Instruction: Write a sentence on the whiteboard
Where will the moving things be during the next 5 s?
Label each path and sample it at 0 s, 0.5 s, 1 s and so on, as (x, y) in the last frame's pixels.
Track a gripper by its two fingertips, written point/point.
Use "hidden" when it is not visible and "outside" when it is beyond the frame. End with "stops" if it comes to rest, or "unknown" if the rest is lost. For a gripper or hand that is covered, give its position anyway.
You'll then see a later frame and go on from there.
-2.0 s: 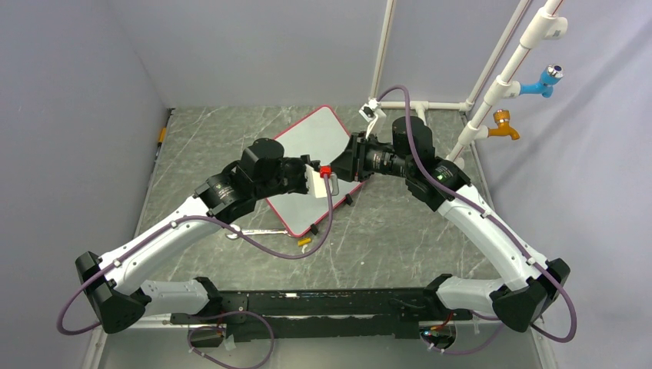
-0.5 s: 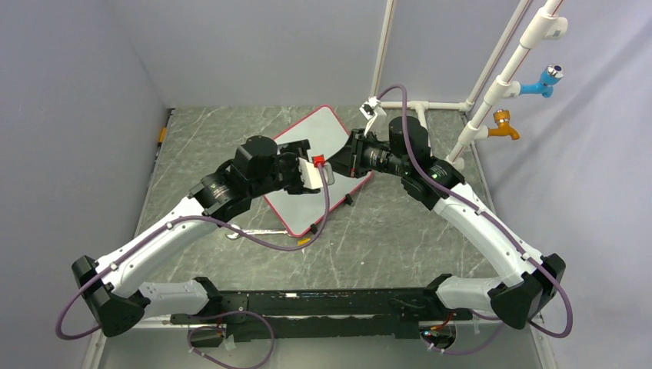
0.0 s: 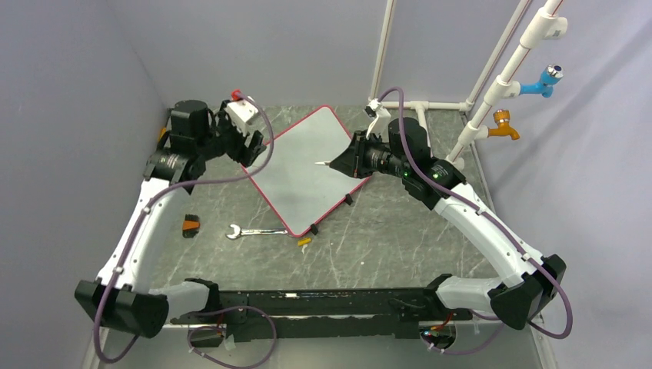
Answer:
white marker with orange ink: (334, 164) (333, 166) (331, 168) (328, 169) (325, 170) (315, 174) (306, 172) (297, 170) (289, 168) (291, 177) (296, 178)
robot's left gripper: (248, 128)/(265, 146) (242, 141)/(252, 143) (252, 148)/(257, 148) (262, 156)/(266, 156) (271, 157)/(271, 157) (277, 157)/(277, 157) stops
robot's right gripper: (332, 163)/(334, 163) (330, 165)/(333, 164) (329, 166)/(331, 166) (330, 166)/(332, 165) (330, 166)/(332, 165) (311, 173)/(314, 171) (288, 174)/(291, 172) (281, 168)/(284, 166) (282, 167)/(285, 165) (289, 181)/(292, 179) (295, 183)/(298, 181)

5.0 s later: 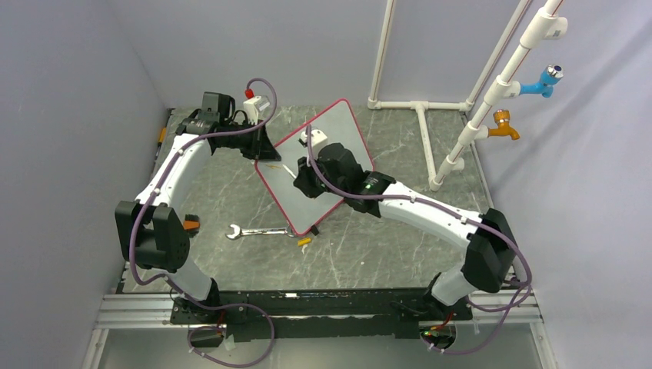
white marker with orange ink: (296, 178) (307, 175) (313, 174) (313, 174) (315, 176) (317, 180) (320, 181) (324, 182) (329, 173) hidden hidden
robot's left gripper: (280, 157)/(280, 157) (277, 158)/(278, 158) (277, 158)/(278, 158) (268, 162)/(273, 164) (264, 159)/(272, 163) (257, 133)/(277, 153) (288, 152)/(294, 185) (309, 167)/(308, 179) (310, 175)/(310, 175) (314, 162)/(314, 162) (315, 158)/(315, 158)
robot's right gripper: (295, 182)/(298, 181) (301, 179)/(304, 178) (307, 177)/(309, 177) (308, 176)/(310, 175) (309, 176)/(311, 176) (313, 182)/(315, 182) (314, 182)/(316, 182) (316, 185)/(318, 184) (314, 181)/(324, 178) (319, 158)/(331, 156) (319, 156)/(324, 156)

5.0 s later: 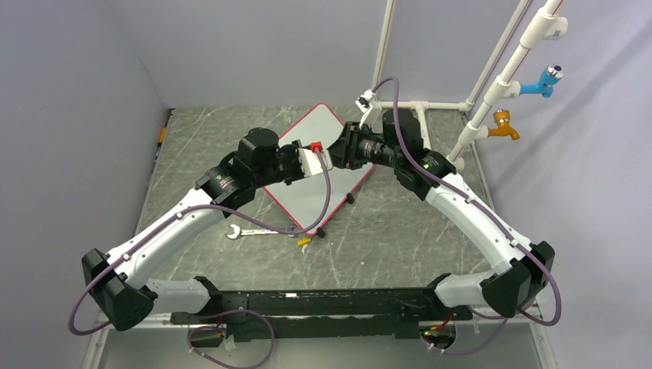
white marker with orange ink: hidden hidden hidden (330, 154) (331, 154) (335, 156) (337, 156) (338, 156) (333, 165) (304, 166) (292, 159)
robot's left gripper: (315, 158)/(315, 158) (315, 159)/(315, 159) (313, 160)/(313, 160) (303, 146)/(312, 173) (241, 133)/(260, 148) (252, 142)/(261, 145) (263, 152)/(268, 152) (276, 153)/(276, 153) stops
robot's right gripper: (319, 156)/(324, 156) (317, 155)/(322, 154) (317, 155)/(318, 155) (319, 157)/(321, 157) (326, 155)/(328, 155) (331, 156)/(333, 156) (333, 156)/(335, 155) (334, 156)/(336, 155) (330, 165)/(332, 164) (296, 168)/(298, 166) (285, 159)/(288, 157)

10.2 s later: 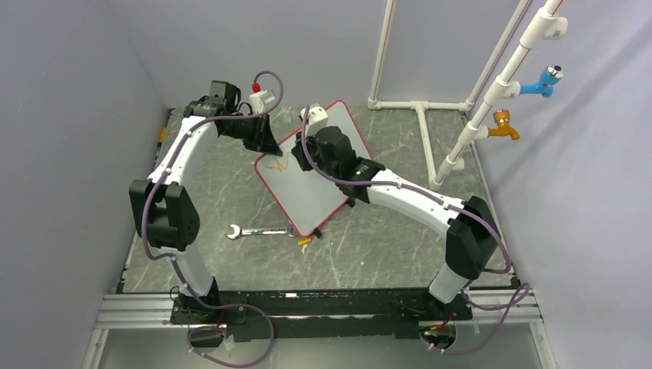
white marker with orange ink: (300, 152) (315, 154) (331, 156) (343, 158) (335, 159) (325, 160) (311, 155) (306, 153) (305, 153) (305, 159) (307, 159)
robot's right gripper: (294, 150)/(296, 149) (294, 145)/(297, 144) (322, 145)/(325, 143) (337, 154)/(339, 153) (329, 156)/(331, 155) (319, 159)/(321, 157) (304, 150)/(306, 149) (300, 149)/(303, 147) (298, 149)/(300, 148) (299, 158)/(301, 157) (301, 154)/(304, 153)

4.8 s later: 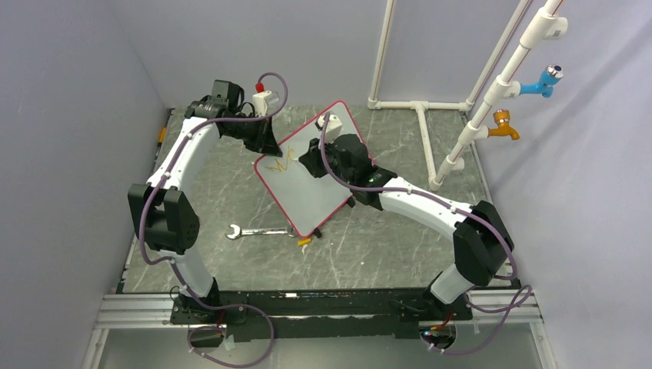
white marker with orange ink: (307, 160) (307, 157) (308, 156) (312, 155) (312, 150) (309, 147) (313, 154) (312, 150) (311, 144) (313, 142) (317, 141)
robot's right gripper: (301, 157)/(304, 156) (299, 149)/(301, 148) (304, 155)/(306, 153) (308, 154)/(311, 153) (306, 143)/(309, 142) (304, 142)/(307, 141) (307, 151)/(310, 150) (306, 148)/(309, 147) (306, 139)/(308, 139) (310, 136)/(313, 135) (312, 137)/(315, 136)

